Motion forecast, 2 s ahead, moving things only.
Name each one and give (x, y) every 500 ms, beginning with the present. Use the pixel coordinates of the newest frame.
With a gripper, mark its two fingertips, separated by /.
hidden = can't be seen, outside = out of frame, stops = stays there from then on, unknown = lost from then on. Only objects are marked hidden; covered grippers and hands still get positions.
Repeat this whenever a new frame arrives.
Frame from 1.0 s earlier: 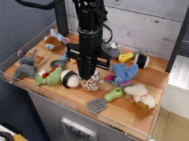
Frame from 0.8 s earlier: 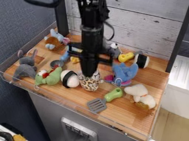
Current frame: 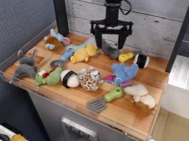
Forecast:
yellow-handled toy knife: (129, 56) (129, 56) (128, 56) (126, 54) (123, 52)
gray plush shark: (111, 49) (111, 49) (111, 49) (107, 46) (103, 44)
teal-handled toy whisk: (84, 45) (84, 45) (84, 45) (81, 45) (78, 44)
black robot gripper: (100, 48)/(120, 49) (109, 51)/(129, 55) (111, 57)/(130, 62) (110, 58)/(124, 61) (108, 59)/(118, 60)

